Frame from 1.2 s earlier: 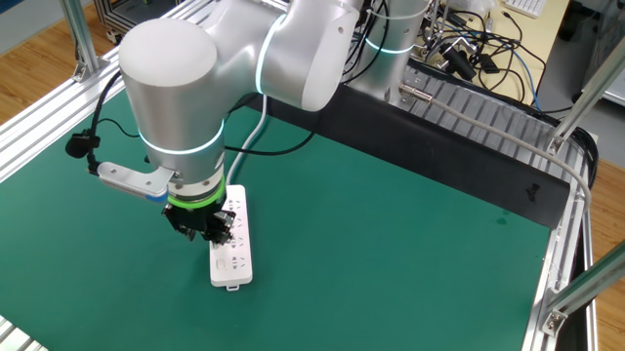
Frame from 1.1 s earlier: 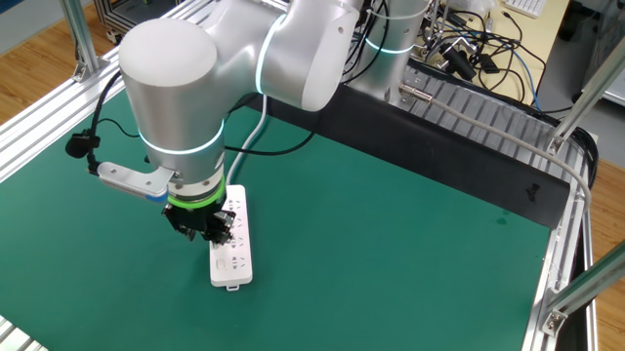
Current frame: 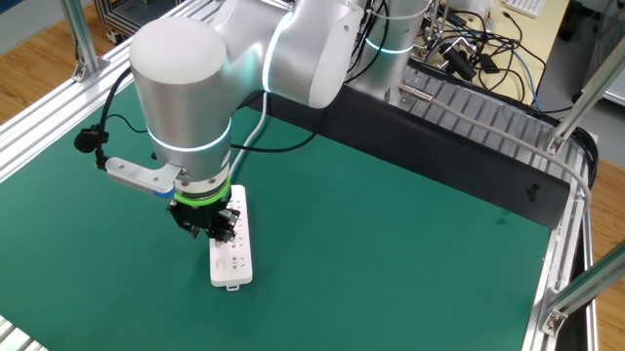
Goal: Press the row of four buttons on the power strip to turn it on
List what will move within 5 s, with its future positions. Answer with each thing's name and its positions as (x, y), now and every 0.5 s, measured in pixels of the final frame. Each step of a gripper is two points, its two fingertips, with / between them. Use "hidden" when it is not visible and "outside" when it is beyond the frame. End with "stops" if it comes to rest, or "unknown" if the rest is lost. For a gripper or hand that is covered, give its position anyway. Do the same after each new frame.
gripper: (218, 244)/(199, 237) (218, 248)/(199, 241) (224, 252)/(205, 244) (221, 260)/(202, 252) (221, 261)/(202, 253) (220, 263)/(200, 255) (219, 264)/(200, 256) (218, 264)/(199, 257) (218, 260)/(199, 252) (217, 255)/(198, 247) (215, 242)/(196, 235)

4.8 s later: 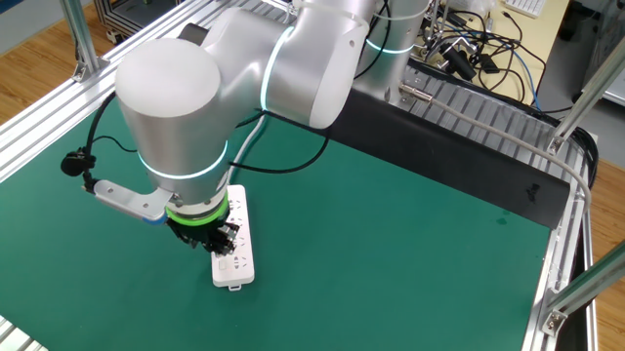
gripper: (216, 254)/(197, 246) (214, 240)/(195, 232) (214, 228)/(194, 220) (213, 224)/(194, 217) (214, 224)/(194, 217) (213, 225)/(193, 219) (214, 209)/(194, 203) (215, 195)/(196, 188) (234, 188)/(215, 180) stops

